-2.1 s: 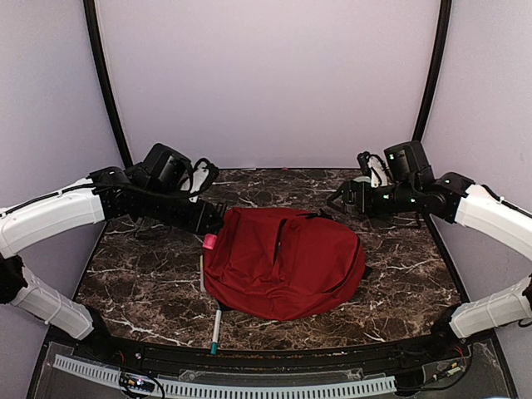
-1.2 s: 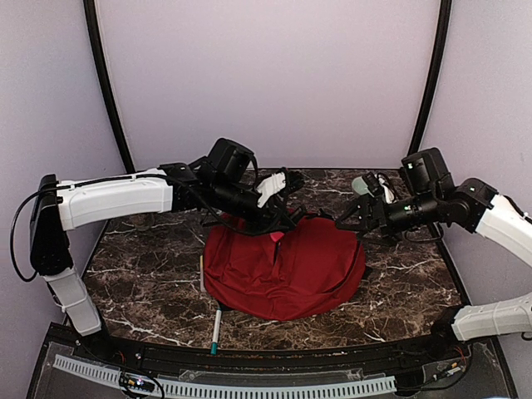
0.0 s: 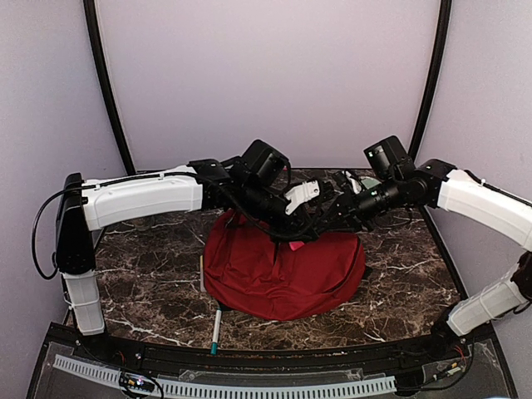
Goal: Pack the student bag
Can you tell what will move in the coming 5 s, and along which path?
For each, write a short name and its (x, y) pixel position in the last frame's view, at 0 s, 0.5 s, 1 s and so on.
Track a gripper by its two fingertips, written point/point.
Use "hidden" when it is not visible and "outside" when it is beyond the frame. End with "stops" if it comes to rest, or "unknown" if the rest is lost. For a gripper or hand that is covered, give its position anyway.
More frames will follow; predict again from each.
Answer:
black highlighter with pink cap: (309, 233) (310, 234) (311, 234) (328, 236) (318, 231) (300, 226) (285, 225) hidden hidden hidden hidden
robot's left gripper: (314, 230)/(316, 238) (313, 230)/(315, 238) (305, 223)/(312, 247) (283, 202)/(297, 228) (216, 203)/(241, 212) (196, 209)/(222, 215) (191, 213)/(216, 218) (189, 215)/(214, 221) (191, 217)/(216, 223) (194, 213)/(220, 219) (197, 219)/(226, 226)
robot's right gripper: (318, 226)/(320, 228) (318, 227)/(321, 229) (323, 222)/(326, 224) (338, 230)/(341, 232) (322, 228)/(324, 230) (303, 226)/(304, 228) (283, 224)/(284, 226) (275, 230)/(277, 232) (271, 230)/(277, 234) (290, 224)/(299, 227) (326, 224)/(336, 225)

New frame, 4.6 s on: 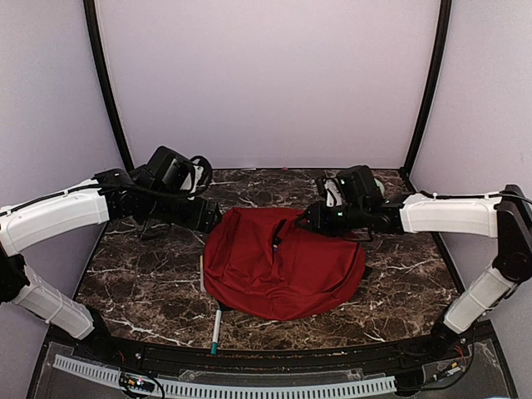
white marker with teal cap: (216, 332) (216, 332) (216, 332) (216, 332) (216, 332) (214, 333) (200, 325) (181, 291) (221, 247) (258, 231) (271, 228)
robot's left gripper: (194, 212)/(221, 219) (196, 225)/(225, 232) (190, 271)/(216, 276) (192, 319)/(214, 322) (209, 342)/(224, 345) (213, 347)/(220, 348) (197, 346)/(201, 346) (178, 303)/(182, 303) (210, 255)/(214, 256) (247, 244)/(249, 247) (254, 239)/(255, 243)
robot's right gripper: (295, 223)/(304, 226) (329, 226)/(340, 227) (328, 223)/(341, 222) (319, 229)/(331, 228) (320, 226)/(331, 226) (321, 227)/(332, 226) (322, 227)/(333, 227) (325, 221)/(335, 221) (340, 213)/(351, 213) (334, 247)/(343, 247) (324, 245)/(332, 233)

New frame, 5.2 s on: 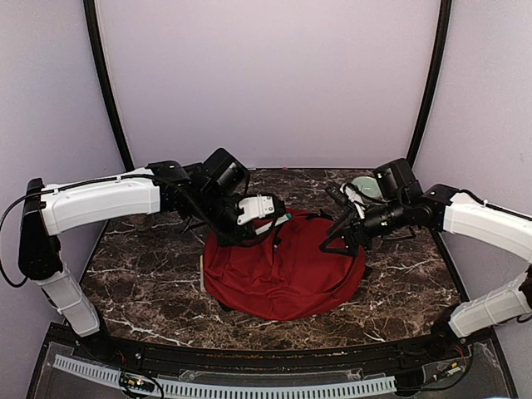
white marker with teal cap: (272, 225) (284, 221) (299, 220) (301, 228) (303, 231) (305, 235) (313, 231) (336, 209) (336, 210) (324, 225) (302, 231)
robot's left gripper: (254, 232)/(254, 236) (269, 225)/(270, 229) (279, 231)/(280, 235) (281, 237)/(281, 241) (283, 240)/(283, 244) (283, 230)/(286, 246) (259, 199)/(277, 228) (192, 179)/(223, 184) (168, 196)/(200, 199) (165, 194)/(197, 196) (160, 195)/(192, 198)
robot's right gripper: (321, 249)/(327, 235) (314, 239)/(318, 221) (299, 229)/(301, 214) (302, 231)/(303, 222) (308, 230)/(308, 227) (313, 234)/(313, 231) (323, 229)/(325, 226) (353, 197)/(355, 197) (348, 209)/(350, 210) (336, 223)/(338, 224) (310, 229)/(312, 230)

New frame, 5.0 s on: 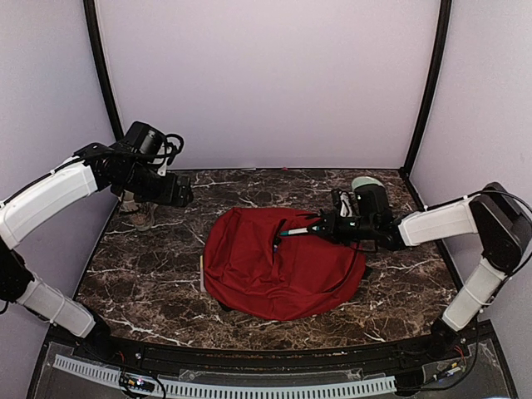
white marker with teal cap: (300, 231) (286, 222) (267, 230) (261, 234) (261, 234) (261, 234) (262, 234) (269, 229) stops
robot's left gripper: (160, 196)/(192, 198) (157, 196)/(189, 199) (157, 196)/(189, 199) (161, 201)/(193, 202) (165, 247)/(194, 247) (178, 273)/(206, 270) (184, 273)/(211, 269) (197, 252)/(227, 249) (179, 248)/(207, 248) (188, 260)/(209, 259) (191, 265)/(206, 264)
robot's right gripper: (309, 229)/(310, 230) (294, 220)/(296, 221) (270, 227)/(272, 228) (269, 227)/(279, 230) (300, 223)/(314, 222) (338, 229)/(354, 226) (348, 231)/(364, 230) (352, 231)/(369, 229) (355, 225)/(372, 227) stops

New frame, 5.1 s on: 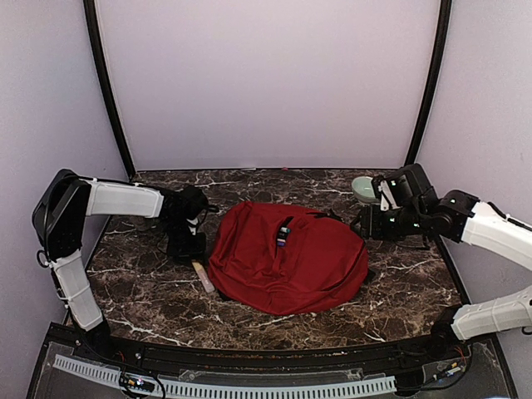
pale pink and yellow highlighter: (203, 275) (195, 272) (197, 257) (227, 234) (250, 211) (264, 189) (261, 181) (258, 172) (255, 164) (277, 165) (316, 204)
robot's left gripper: (192, 265)/(205, 264) (188, 262)/(196, 261) (190, 244)/(197, 240) (218, 224)/(225, 218) (239, 203)/(244, 195) (250, 187)/(252, 178) (250, 179)/(252, 169) (245, 175)/(247, 165) (238, 171)/(241, 155) (208, 168)/(218, 138) (179, 192)/(201, 175)
robot's right gripper: (352, 226)/(369, 228) (356, 233)/(371, 236) (346, 233)/(359, 232) (333, 242)/(345, 234) (323, 204)/(335, 192) (293, 200)/(303, 189) (265, 187)/(273, 184) (263, 179)/(266, 178) (260, 170)/(263, 170) (281, 158)/(284, 157) (321, 216)/(324, 216)

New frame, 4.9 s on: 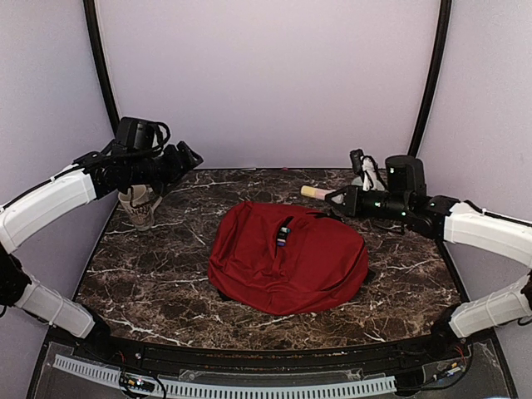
pale pink and yellow highlighter: (321, 195) (304, 231) (295, 237) (282, 230) (273, 234) (269, 235) (269, 235) (268, 236) hidden hidden hidden
robot's left gripper: (181, 180)/(201, 160) (179, 201)/(201, 187) (167, 202)/(189, 188) (172, 206)/(193, 194) (182, 208)/(204, 198) (182, 198)/(205, 192) (182, 199)/(206, 196) (182, 206)/(205, 204) (182, 211)/(205, 210) (194, 220)/(216, 220) (225, 220)/(247, 221)
robot's right gripper: (326, 198)/(329, 198) (311, 232)/(313, 233) (302, 237)/(304, 238) (286, 231)/(288, 233) (268, 233)/(278, 235) (295, 224)/(311, 224) (305, 229)/(314, 229) (286, 230)/(290, 230) (263, 245)/(266, 245) (270, 256)/(274, 255) (297, 238)/(302, 237)

